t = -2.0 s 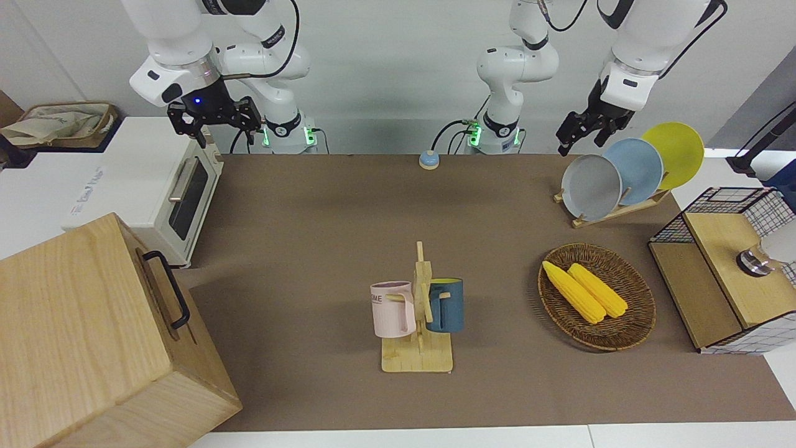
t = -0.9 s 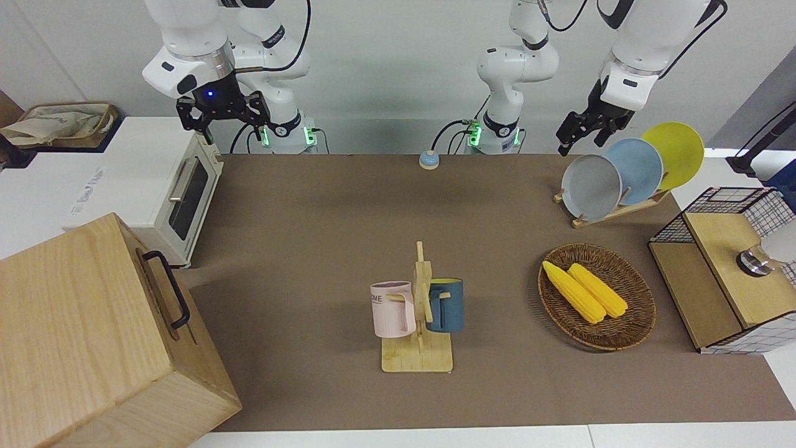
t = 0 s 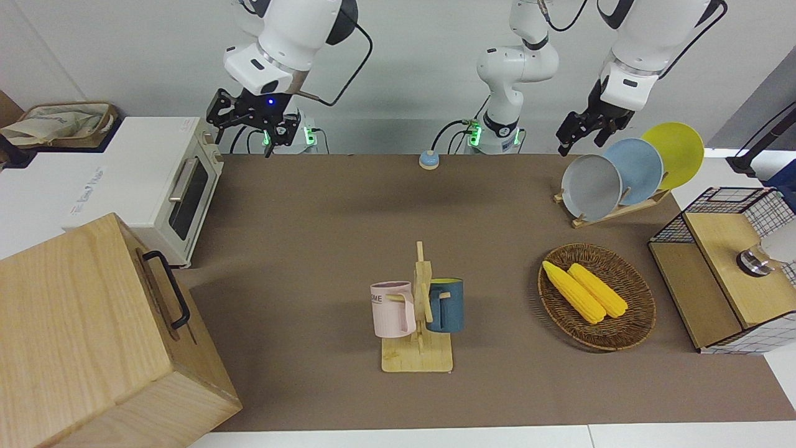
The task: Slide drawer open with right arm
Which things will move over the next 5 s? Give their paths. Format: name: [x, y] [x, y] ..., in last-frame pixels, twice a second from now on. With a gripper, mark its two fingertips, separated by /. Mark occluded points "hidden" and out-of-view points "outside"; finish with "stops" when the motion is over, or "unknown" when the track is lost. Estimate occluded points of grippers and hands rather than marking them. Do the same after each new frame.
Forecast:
wooden drawer with black handle: [94, 337] [94, 337] [94, 337] [94, 337] [94, 337] [94, 337] [94, 337] [94, 337] [94, 337] [94, 337] [117, 325]
robot's right gripper: [220, 142]/[265, 155] [224, 165]/[264, 184] [227, 199]/[258, 221] [228, 224]/[252, 246] [206, 250]/[230, 268] [181, 265]/[206, 280] [173, 269]/[198, 284] [158, 276]/[183, 289] [158, 285]/[169, 290] [155, 286]/[161, 289] [162, 283]/[167, 286]

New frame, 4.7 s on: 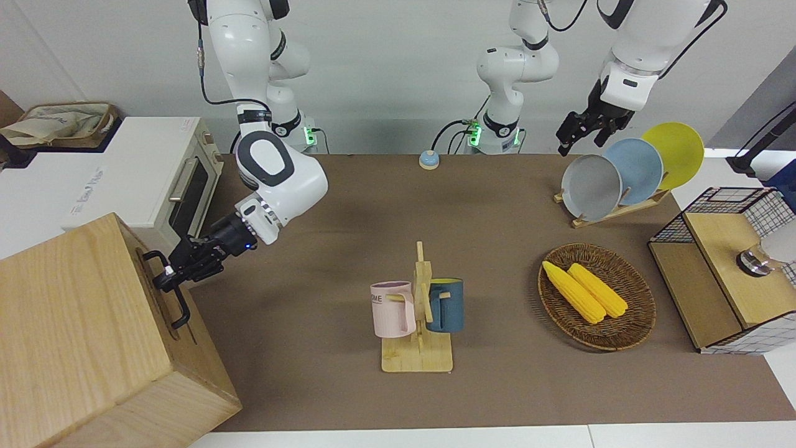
wooden drawer with black handle: [94, 337] [128, 319] [162, 302] [195, 284] [216, 273] [228, 266] stops
small green packet: hidden hidden hidden [219, 258] [242, 246] [254, 239] stops
robot's right gripper: [156, 286]/[161, 289] [175, 276]/[180, 279] [219, 253]/[223, 257] [261, 231]/[264, 235] [287, 216]/[290, 220] [295, 211]/[297, 215] [296, 207]/[300, 213] [302, 188]/[310, 207] [318, 176]/[325, 196] [330, 172]/[338, 190] [309, 161]/[334, 174]

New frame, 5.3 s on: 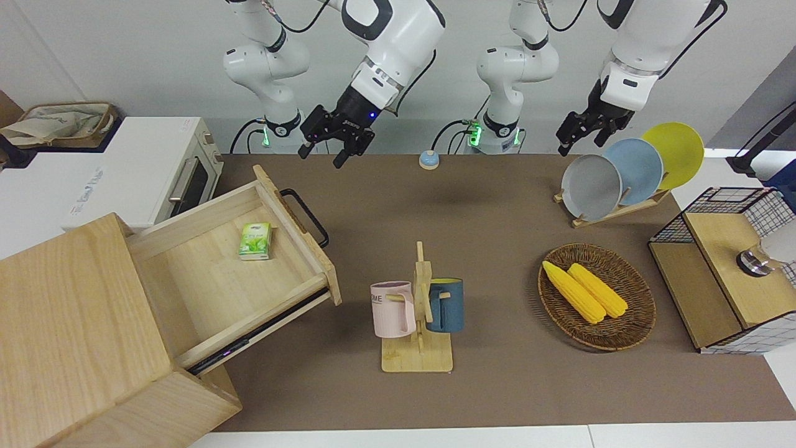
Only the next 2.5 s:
robot's right gripper: [303, 156]/[335, 166] [269, 152]/[312, 156] [239, 151]/[284, 151] [234, 148]/[279, 147] [225, 148]/[270, 148] [216, 149]/[261, 149]

